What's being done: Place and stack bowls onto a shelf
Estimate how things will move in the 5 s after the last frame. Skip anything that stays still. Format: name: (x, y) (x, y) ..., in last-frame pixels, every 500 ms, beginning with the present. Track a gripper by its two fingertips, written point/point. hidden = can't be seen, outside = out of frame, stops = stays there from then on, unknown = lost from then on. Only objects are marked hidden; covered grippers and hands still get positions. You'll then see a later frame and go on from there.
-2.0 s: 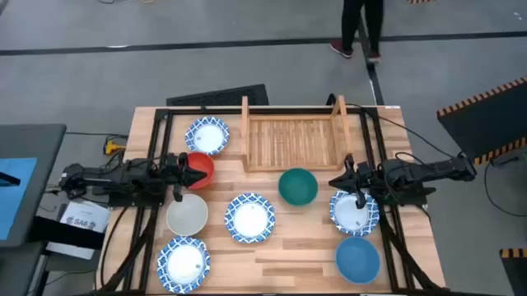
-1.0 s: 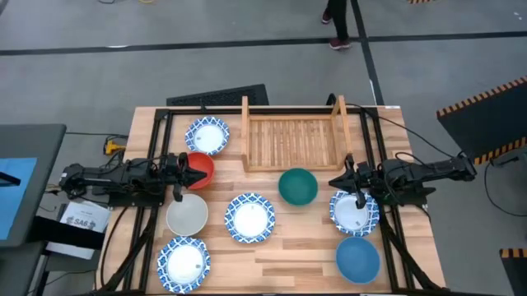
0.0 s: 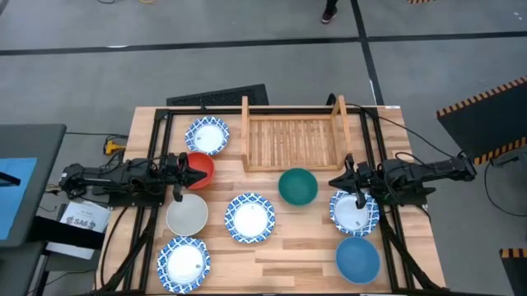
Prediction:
red bowl: (195, 170) (195, 170) (195, 170) (195, 170) (195, 170) (195, 170) (195, 170) (194, 168) (195, 164) (227, 146) (270, 143)
robot's left gripper: (208, 176)/(208, 176) (208, 176)/(208, 176) (200, 154)/(200, 154) (214, 163)/(215, 165) (203, 183)/(203, 191) (207, 182)/(206, 190) (206, 177)/(207, 184) (202, 177)/(204, 183) (202, 179)/(202, 179) (221, 161)/(221, 161) (274, 161)/(274, 161)

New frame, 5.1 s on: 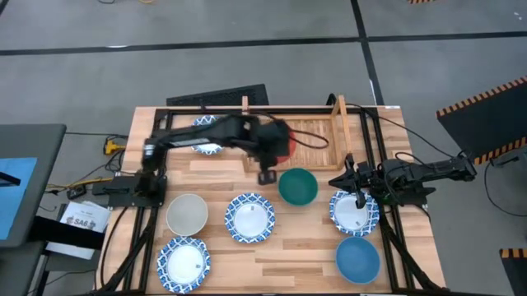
red bowl: (277, 144) (277, 136) (269, 134) stops
robot's left gripper: (278, 161)/(278, 161) (277, 153)/(277, 153) (269, 149)/(269, 149) (269, 148)/(270, 152) (272, 142)/(275, 150) (298, 141)/(300, 149) (283, 146)/(285, 155) (261, 140)/(262, 149) (238, 139)/(238, 150) (222, 137)/(222, 147) (222, 134)/(222, 145)
robot's right gripper: (329, 184)/(328, 182) (329, 184)/(328, 182) (329, 184)/(328, 182) (329, 184)/(328, 182) (329, 184)/(328, 182) (329, 184)/(328, 182) (333, 178)/(332, 176) (344, 162)/(343, 161) (334, 213)/(338, 209) (330, 218)/(338, 213) (331, 219)/(339, 214)

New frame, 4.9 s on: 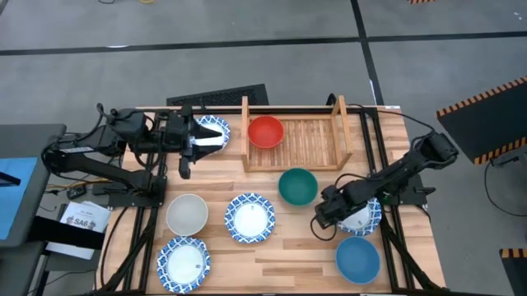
blue and white patterned plate: (357, 211) (347, 207) (329, 200) (307, 144) (313, 137) (310, 136) (309, 139) stops
robot's right gripper: (331, 219)/(339, 214) (332, 216)/(332, 215) (321, 214)/(321, 214) (301, 158)/(301, 158) (304, 151)/(304, 150) (301, 150)/(302, 148) (303, 153)/(306, 144) (301, 156)/(305, 144) (298, 180)/(305, 170) (309, 188)/(322, 183) (307, 193)/(318, 190)

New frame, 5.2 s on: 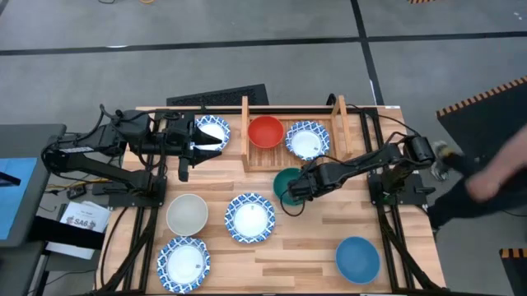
green bowl: (293, 187) (295, 175) (286, 160) (277, 145) (267, 129) stops
robot's left gripper: (222, 142)/(222, 152) (222, 140)/(222, 150) (222, 138)/(222, 148) (222, 135)/(222, 145) (222, 135)/(222, 145) (222, 135)/(222, 145) (222, 134)/(222, 143) (221, 133)/(222, 143) (221, 130)/(222, 139) (221, 130)/(222, 140) (223, 140)/(223, 151)
robot's right gripper: (309, 190)/(315, 189) (312, 172)/(312, 171) (297, 132)/(297, 132) (289, 123)/(289, 123) (282, 126)/(285, 126) (282, 126)/(291, 124) (282, 128)/(284, 128) (284, 119)/(284, 119) (281, 125)/(281, 125) (286, 120)/(286, 120) (289, 143)/(289, 142)

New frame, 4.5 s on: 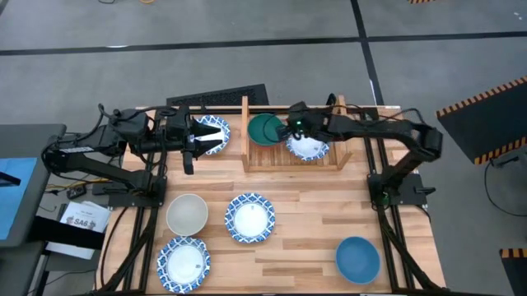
blue bowl: (357, 260) (357, 260) (357, 260) (357, 260) (357, 260) (357, 260) (357, 260) (325, 229) (287, 172) (274, 129) (269, 125)
robot's left gripper: (221, 130)/(222, 140) (224, 141)/(224, 151) (227, 145)/(227, 155) (228, 145)/(228, 154) (228, 142)/(228, 152) (227, 140)/(228, 149) stops
robot's right gripper: (287, 121)/(287, 120) (289, 145)/(290, 144) (285, 155)/(286, 154) (301, 197)/(303, 193) (359, 244)/(361, 232) (362, 242)/(364, 230) (357, 243)/(359, 232) (331, 234)/(332, 233) (297, 159)/(298, 158) (288, 128)/(289, 128) (285, 122)/(286, 122)

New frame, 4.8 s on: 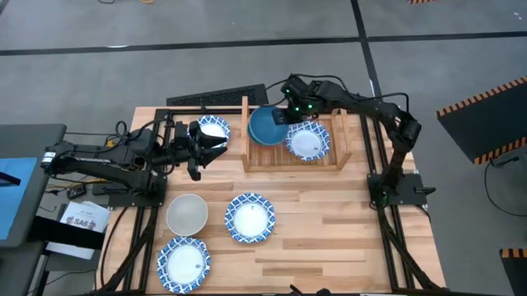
robot's right gripper: (284, 124)/(285, 124) (283, 126)/(284, 126) (281, 124)/(284, 124) (281, 119)/(291, 117) (281, 118)/(285, 116) (278, 111)/(278, 111) (279, 110)/(279, 110) (283, 115)/(283, 115) (283, 119)/(283, 119) (284, 122)/(284, 122) (283, 124)/(284, 124)

